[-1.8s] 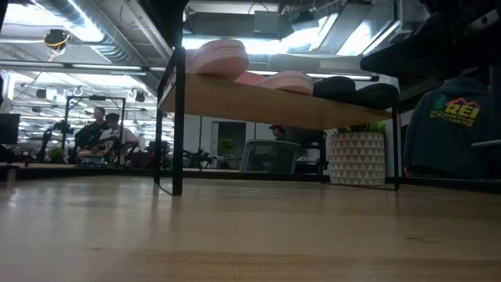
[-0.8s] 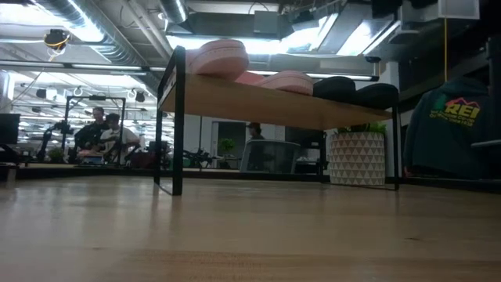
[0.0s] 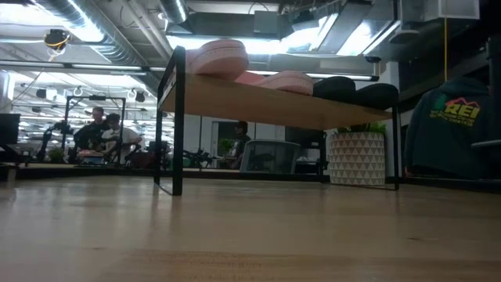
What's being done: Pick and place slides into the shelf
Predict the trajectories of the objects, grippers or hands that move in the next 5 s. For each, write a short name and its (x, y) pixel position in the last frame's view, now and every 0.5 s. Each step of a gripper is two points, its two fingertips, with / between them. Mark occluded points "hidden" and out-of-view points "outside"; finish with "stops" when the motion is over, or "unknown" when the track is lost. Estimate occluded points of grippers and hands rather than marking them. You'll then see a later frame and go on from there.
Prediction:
robot's left gripper: outside outside (134, 7)/(134, 7) (149, 19)/(149, 19) (161, 28)/(161, 28) (173, 30)/(173, 30) (175, 43)/(175, 43) (175, 43)/(174, 39) (177, 61)/(174, 55) (176, 61)/(173, 55) (178, 74)/(176, 69)
robot's right gripper: outside outside (260, 4)/(260, 4) outside (271, 8)/(270, 9) (289, 19)/(289, 20) (291, 24)/(291, 25) (294, 21)/(293, 22) stops

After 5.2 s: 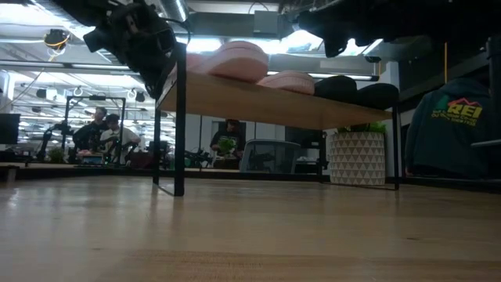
robot's left gripper: (176, 75)/(174, 69) (191, 52)/(189, 48) (182, 19)/(182, 19) (161, 15)/(161, 15) (155, 40)/(155, 40) (149, 65)/(149, 65) (140, 70)/(140, 70) stops
robot's right gripper: (295, 22)/(293, 24) (295, 27)/(294, 28) (302, 6)/(302, 6) (363, 3)/(363, 3) (384, 48)/(383, 49) (394, 52)/(394, 53) (408, 62)/(408, 63) (412, 54)/(411, 55) (412, 54)/(411, 55) (416, 51)/(415, 52) (397, 59)/(396, 59)

